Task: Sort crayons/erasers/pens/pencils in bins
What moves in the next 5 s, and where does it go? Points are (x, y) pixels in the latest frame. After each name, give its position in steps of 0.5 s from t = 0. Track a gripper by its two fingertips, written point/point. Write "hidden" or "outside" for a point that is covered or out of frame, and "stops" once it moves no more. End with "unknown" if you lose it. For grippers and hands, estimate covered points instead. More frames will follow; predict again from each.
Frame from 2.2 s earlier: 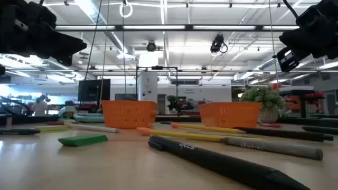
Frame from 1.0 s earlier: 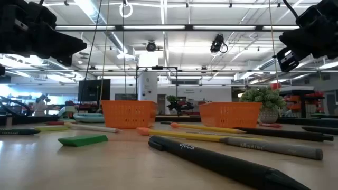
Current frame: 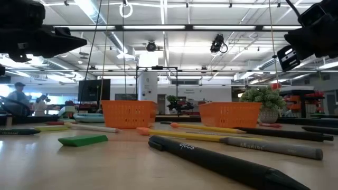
orange plastic basket: (230, 115) (230, 115) (230, 115) (230, 115) (230, 115) (230, 115) (232, 113) (233, 112) (235, 111) stops
robot's left gripper: (86, 42)/(82, 43) (84, 15)/(81, 11) (93, 5)/(93, 1) (129, 29)/(131, 28) (133, 6)/(134, 5) (132, 2)/(133, 1) (132, 3)/(133, 1) (132, 4)/(133, 2) stops
robot's right gripper: (287, 36)/(284, 38) (279, 20)/(277, 22) (265, 28)/(264, 31) (265, 72)/(266, 73) (279, 110)/(284, 108) (267, 113)/(272, 112) (264, 119)/(270, 118) (263, 119)/(269, 118) (271, 127)/(277, 125) (271, 126)/(275, 126) (271, 125)/(273, 125)

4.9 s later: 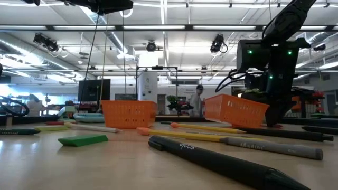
pink eraser: (271, 125) (268, 118) (252, 96) (233, 85) (223, 100) hidden hidden hidden hidden hidden hidden
robot's left gripper: (132, 6)/(132, 3) (132, 7)/(132, 5) (132, 7)/(132, 4) (132, 7)/(132, 4) (132, 7)/(132, 4) (132, 7)/(132, 5) (132, 6)/(132, 4) (136, 10)/(137, 7) (139, 7)/(140, 5) outside outside
robot's right gripper: (272, 126)/(273, 125) (267, 120)/(269, 120) (256, 99)/(258, 99) (231, 80)/(233, 81) (226, 101)/(228, 102) (227, 111)/(228, 111) (222, 107)/(226, 109) (206, 89)/(210, 91) (204, 84)/(208, 87) (215, 72)/(219, 76) (281, 94)/(286, 96)

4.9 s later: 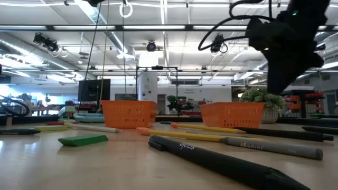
black pen: (332, 131) (332, 131) (332, 131) (332, 131) (332, 131) (330, 124) (326, 107) (321, 90) hidden hidden hidden
robot's right gripper: (272, 93)/(277, 94) (305, 121)/(311, 120) (330, 124)/(336, 122) outside outside outside outside outside outside outside outside

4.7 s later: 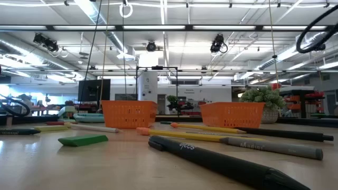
robot's right gripper: outside outside outside outside outside outside outside (311, 59)/(309, 68) (248, 71)/(250, 74) (259, 76)/(260, 79) (327, 67)/(330, 72)

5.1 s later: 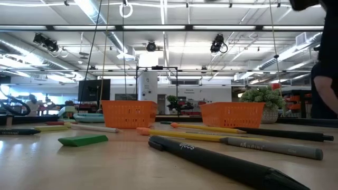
black pen: (285, 134) (285, 134) (285, 134) (285, 134) (285, 134) (285, 134) (290, 133) (296, 133) (301, 133) (304, 133) (305, 134)
robot's right gripper: (321, 61)/(324, 66) (288, 74)/(291, 77) (260, 82)/(263, 83) (270, 104)/(272, 105) (272, 107)/(272, 107) (257, 114)/(259, 115) (274, 128)/(276, 127) (287, 135)/(289, 133) (300, 136)/(299, 134) (302, 121)/(302, 121) (319, 96)/(318, 96)

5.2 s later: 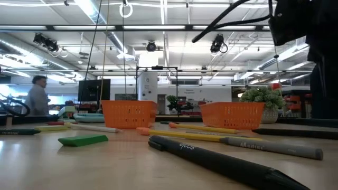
black pen: (305, 134) (305, 134) (305, 134) (305, 134) (305, 134) (307, 134) (306, 133) (306, 124) (323, 86) hidden hidden
robot's right gripper: (334, 98)/(333, 99) outside outside outside outside outside outside outside/(337, 129) outside outside outside

